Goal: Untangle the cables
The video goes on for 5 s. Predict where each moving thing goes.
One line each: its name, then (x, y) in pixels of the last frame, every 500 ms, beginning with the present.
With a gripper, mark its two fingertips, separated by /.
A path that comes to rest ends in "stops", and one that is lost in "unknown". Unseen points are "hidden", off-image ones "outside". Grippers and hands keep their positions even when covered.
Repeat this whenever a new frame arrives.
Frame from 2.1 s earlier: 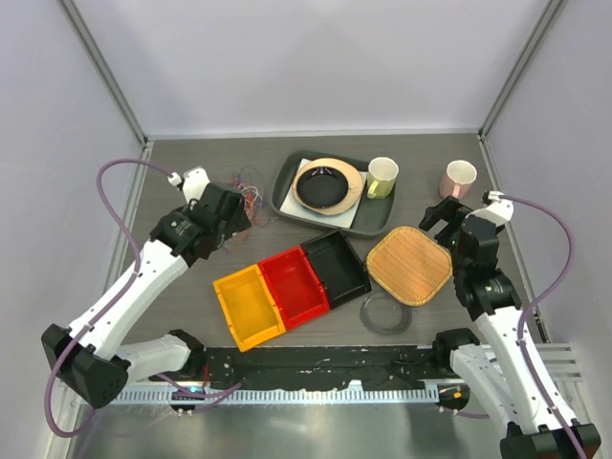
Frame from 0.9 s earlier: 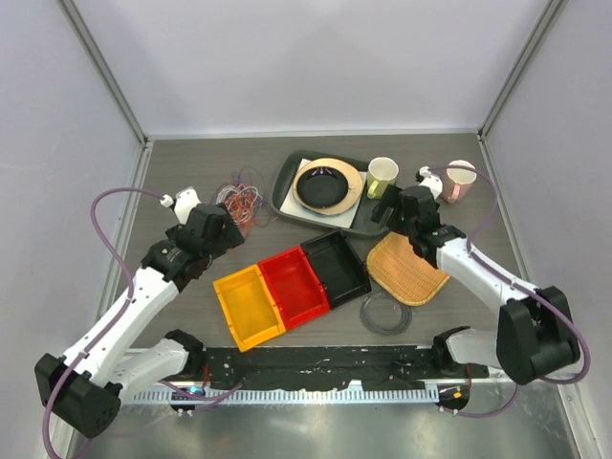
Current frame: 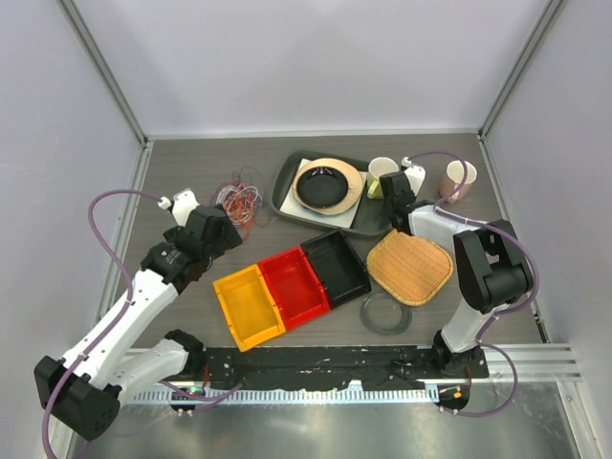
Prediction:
dark green tray: (334, 193) (334, 186) (339, 170) (342, 158) stops
tan plate: (327, 186) (328, 179) (332, 164) (335, 151) stops
small black plate: (322, 186) (323, 181) (327, 166) (331, 153) stops
white square plate: (323, 193) (325, 187) (329, 172) (333, 159) stops
yellow mug: (382, 177) (379, 164) (381, 148) (383, 136) stops
orange cable: (241, 208) (241, 208) (241, 208) (241, 208) (242, 209) (260, 210) (274, 207) (272, 208) stops
orange cable: (237, 218) (237, 218) (237, 218) (237, 218) (238, 218) (257, 212) (268, 204) (267, 205) (264, 205) stops
white cable: (240, 202) (240, 202) (240, 202) (240, 202) (240, 205) (254, 206) (259, 206) stops
purple cable: (248, 196) (248, 196) (248, 196) (248, 196) (248, 198) (254, 209) (259, 205) stops
robot's left gripper: (199, 249)/(231, 232) (197, 250)/(229, 232) (201, 254)/(232, 236) (203, 249)/(233, 232) (224, 206)/(240, 196) (263, 184)/(264, 184) (263, 173)/(263, 173) (259, 171)/(259, 171) (254, 174)/(254, 173) stops
robot's right gripper: (391, 211)/(394, 212) (396, 195)/(399, 196) (398, 176)/(401, 178) (396, 162)/(404, 165) (404, 132)/(433, 143) (329, 178)/(354, 175) (289, 209)/(311, 201) (285, 214)/(306, 206) (294, 206)/(318, 198) (278, 231)/(298, 219) (285, 219)/(308, 209)

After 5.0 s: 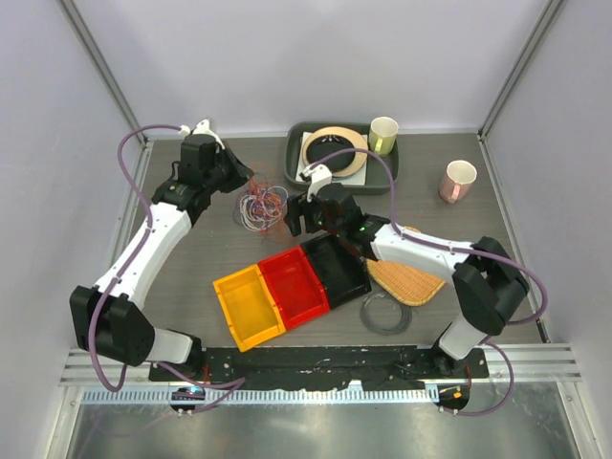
orange cable: (268, 208) (266, 206) (283, 209) (294, 164) (315, 143) (332, 141) (331, 148) (330, 156) (352, 132) (395, 133) (382, 122)
orange cable: (262, 205) (261, 204) (269, 213) (270, 211) (268, 213) (267, 216) (268, 216) (270, 216) (265, 217) (257, 218) (260, 219)
purple cable: (259, 205) (257, 206) (259, 223) (264, 227) (264, 228) (264, 228) (264, 228) (264, 228) (261, 226) (256, 224) (256, 224)
robot's left gripper: (251, 172)/(251, 172) (251, 173)/(251, 173) (235, 188)/(263, 174) (246, 215)/(272, 204) (263, 214)/(287, 207) (294, 207)/(318, 211) (295, 221)/(316, 226) (300, 221)/(300, 221) (223, 204)/(223, 204) (216, 221)/(242, 205) (271, 195)/(300, 201)
robot's right gripper: (285, 220)/(308, 209) (275, 222)/(290, 214) (295, 173)/(295, 173) (320, 72)/(321, 72) (351, 18)/(351, 18) (341, 32)/(342, 32) (348, 30)/(348, 30) (372, 28)/(372, 28) (453, 51)/(454, 51) (445, 46)/(446, 46) (397, 47)/(397, 47)

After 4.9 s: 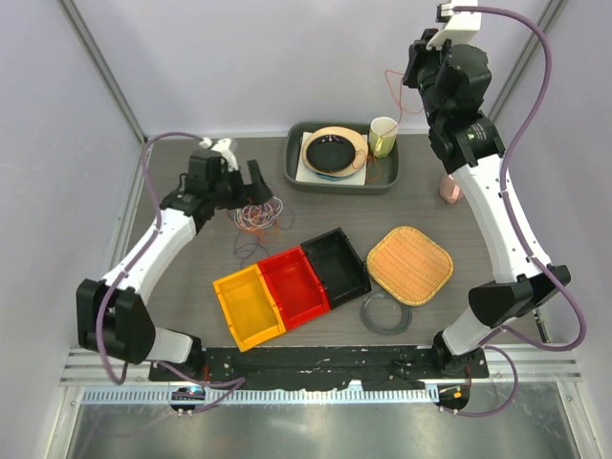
orange cable: (391, 120) (352, 129) (348, 138) (337, 164) (277, 227) (252, 266) (240, 288) (234, 289) (239, 298) (245, 304) (248, 302)
robot's left gripper: (243, 198)/(272, 194) (308, 189)/(335, 198) (325, 172)/(349, 175) (324, 178)/(324, 178) (262, 207)/(262, 207) (244, 250)/(244, 250) (238, 271)/(239, 270) (240, 252)/(240, 252) (236, 278)/(237, 278) (237, 286)/(238, 286) (236, 290)/(237, 290)
robot's right gripper: (410, 48)/(410, 48) (362, 54)/(362, 54) (353, 59)/(354, 59) (362, 85)/(362, 85) (283, 200)/(283, 200) (239, 262)/(239, 262) (237, 273)/(237, 272) (239, 267)/(239, 267) (240, 296)/(240, 296) (250, 301)/(254, 299) (247, 297)/(269, 283)

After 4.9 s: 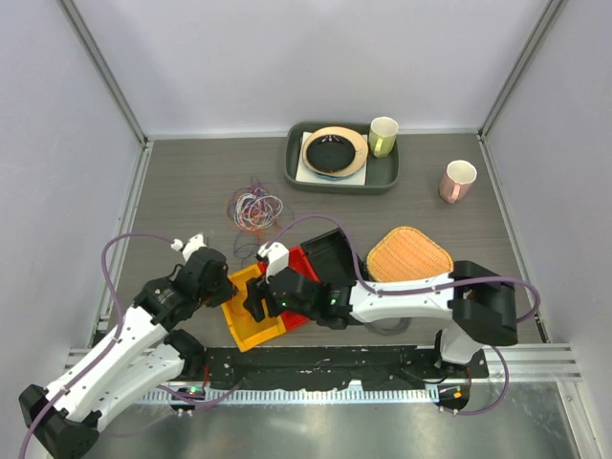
robot's left gripper: (235, 289)/(236, 289) (235, 288)/(236, 288) (220, 291)/(250, 282) (203, 284)/(237, 270) (206, 304)/(237, 286) (219, 306)/(243, 289) (218, 304)/(241, 286) (203, 308)/(226, 287) (202, 309)/(227, 287) (200, 306)/(227, 282) (211, 259)/(238, 237)
robot's right gripper: (245, 304)/(265, 291) (283, 272)/(312, 262) (294, 274)/(323, 264) (278, 285)/(296, 274) (282, 297)/(293, 289) (289, 294)/(289, 294) (268, 281)/(268, 281) (259, 291)/(259, 291) (248, 294)/(256, 291) (243, 283)/(266, 272) (286, 253)/(319, 244)

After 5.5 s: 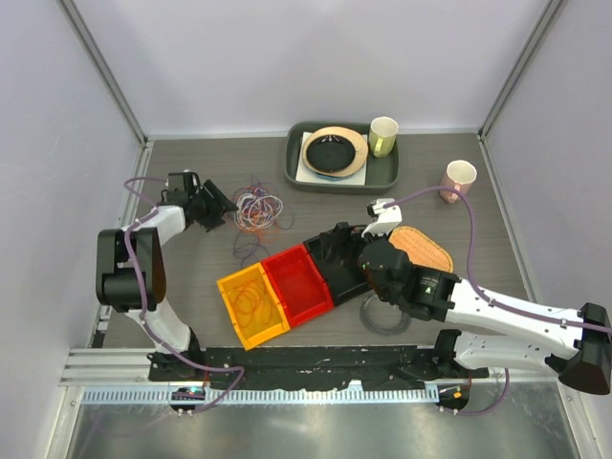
orange cable: (256, 217) (251, 206) (245, 194) (238, 182) (251, 167) (269, 149) (286, 130) (346, 107) (393, 94) (387, 123) (368, 161)
white cable: (257, 211) (256, 211) (255, 211) (253, 210) (252, 218) (250, 227) (250, 235) stops
robot's left gripper: (224, 221)/(237, 208) (231, 210)/(232, 210) (219, 143)/(220, 143) (214, 128)/(215, 128) (202, 136)/(202, 136) (204, 176)/(229, 161) (230, 217)/(254, 209) (232, 228)/(257, 217) (226, 220)/(251, 208) (224, 225)/(248, 210) (209, 240)/(233, 219)
robot's right gripper: (322, 234)/(355, 232) (321, 236)/(354, 232) (284, 237)/(312, 215) (252, 225)/(273, 200) (232, 216)/(245, 200) (246, 183)/(246, 183) (276, 123)/(276, 123) (323, 57)/(323, 57) (375, 30)/(375, 30) (415, 31)/(415, 31) (299, 145)/(299, 145)

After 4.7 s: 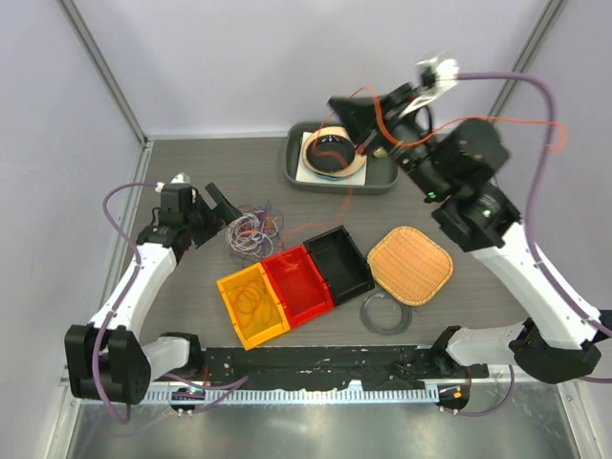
orange cable: (384, 137) (360, 174) (338, 211) (307, 261) (296, 285) (289, 299) (285, 306) (284, 307) (283, 307) (279, 310) (270, 314)
robot's left gripper: (215, 232)/(239, 213) (205, 258)/(228, 235) (212, 285)/(234, 262) (213, 288)/(234, 265) (215, 289)/(236, 266) (215, 286)/(236, 264) stops
robot's right gripper: (331, 99)/(332, 99) (290, 161)/(291, 161) (286, 189)/(286, 189) (279, 252)/(279, 251) (299, 283)/(299, 283) (292, 288)/(304, 283) (294, 272)/(311, 265) (277, 296)/(293, 283) (294, 297)/(308, 289) (282, 283)/(282, 282) (240, 294)/(240, 294)

